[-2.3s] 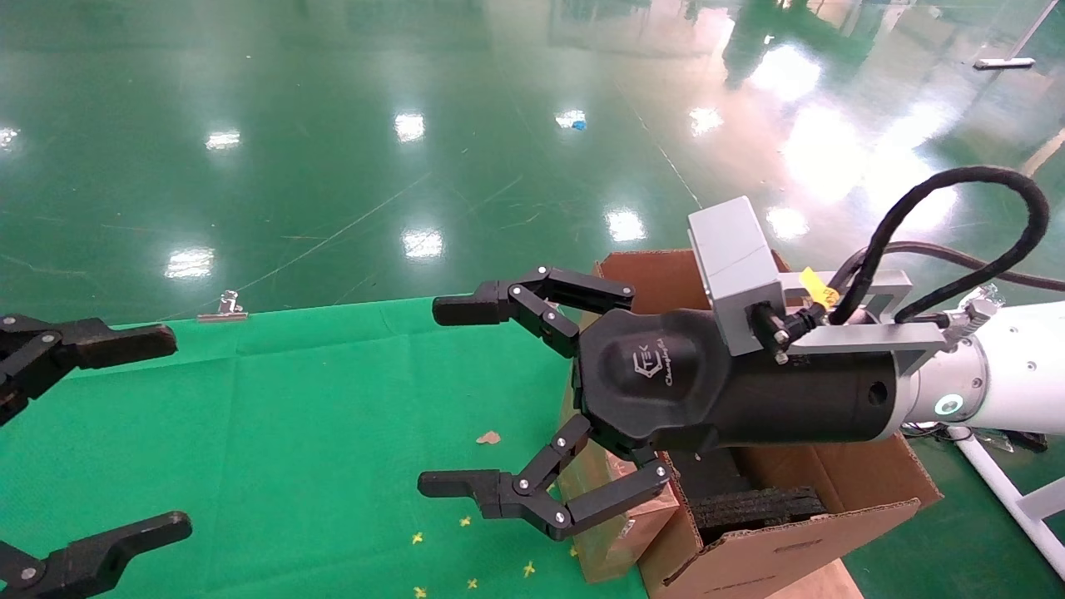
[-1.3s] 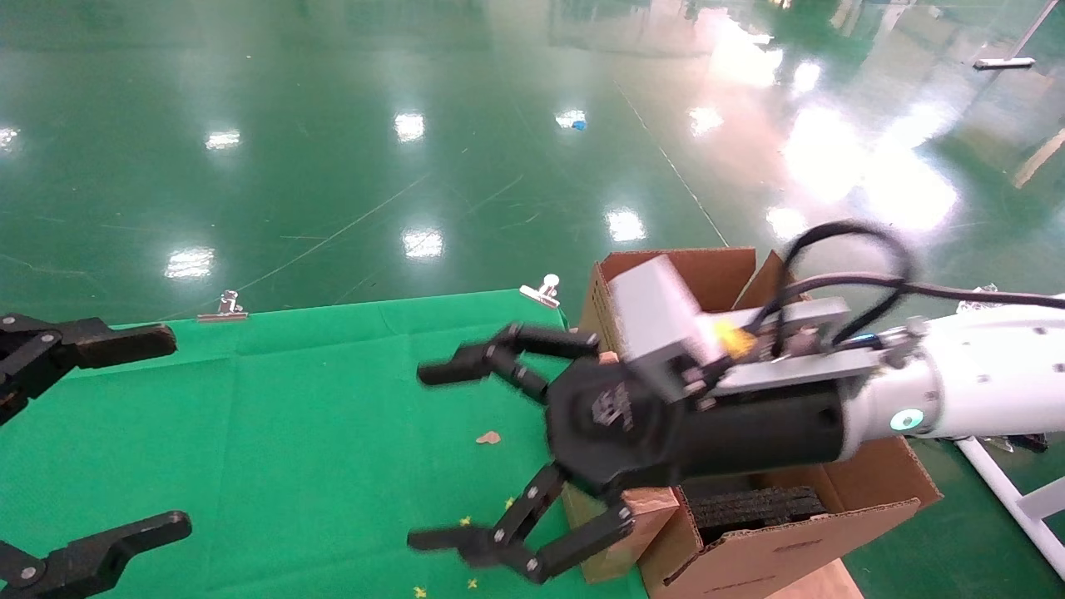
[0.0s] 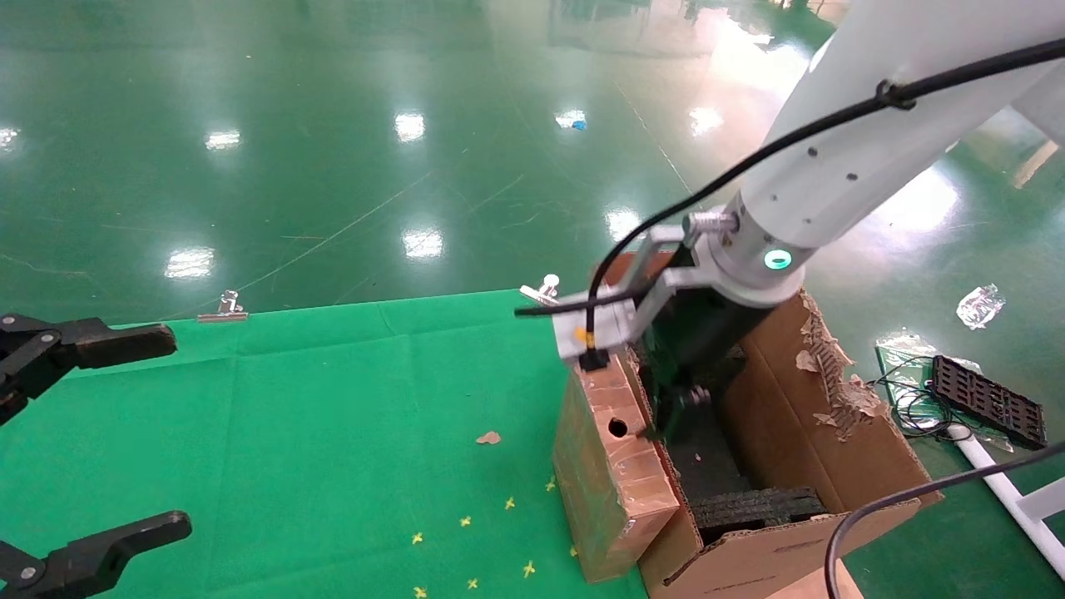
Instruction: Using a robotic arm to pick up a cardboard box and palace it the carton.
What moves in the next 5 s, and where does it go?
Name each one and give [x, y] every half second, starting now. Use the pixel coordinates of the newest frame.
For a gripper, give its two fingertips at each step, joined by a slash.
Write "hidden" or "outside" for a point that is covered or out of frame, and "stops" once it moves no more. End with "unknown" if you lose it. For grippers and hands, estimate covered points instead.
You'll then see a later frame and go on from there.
small brown cardboard box: [609, 469] [609, 469] [609, 469] [609, 469] [609, 469] [610, 466] [610, 464] [634, 350] [674, 161] [774, 273] [807, 354]
robot's right gripper: [610, 440]/[590, 365] [627, 479]/[606, 401] [613, 442]/[634, 374] [568, 440]/[618, 399] [573, 464]/[623, 424] [581, 481]/[624, 443] [587, 467]/[611, 446] [574, 373]/[586, 363] [669, 203]/[681, 197] [754, 278]/[765, 274] [793, 351]/[804, 347]

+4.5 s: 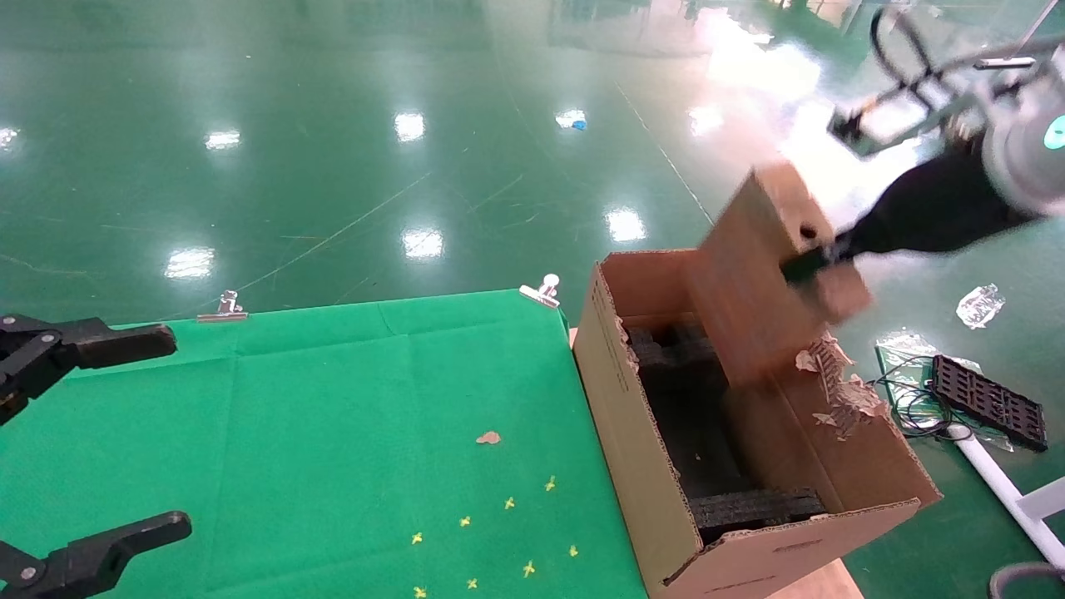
small brown cardboard box: [774, 273] [807, 354] [799, 386] [787, 413] [769, 419] [769, 417] [769, 418] [755, 427] [744, 434] stops
robot's right gripper: [754, 278]/[765, 274] [793, 351]/[804, 347] [801, 393]/[812, 390] [774, 409]/[783, 406] [751, 424]/[759, 420] [754, 419]/[765, 414] [748, 411]/[775, 399] [726, 320]/[769, 302] [722, 206]/[773, 182] [621, 248]/[661, 217] [517, 307]/[549, 262]

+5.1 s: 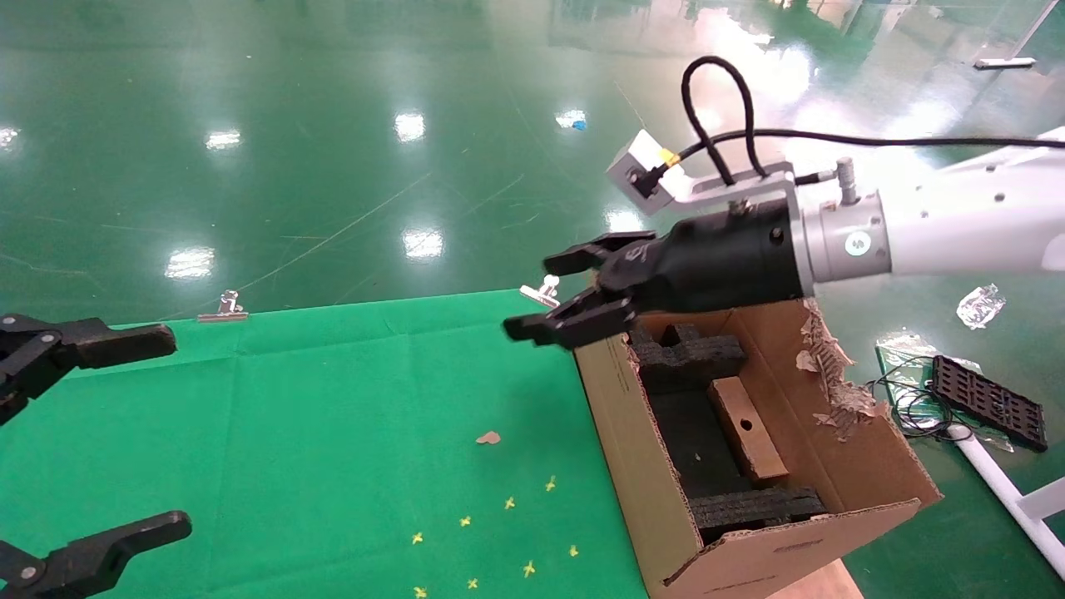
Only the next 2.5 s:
robot's right gripper: [500, 318]/[531, 269] [433, 377]/[457, 296] [407, 454]/[421, 319] [408, 477]/[419, 326] stops

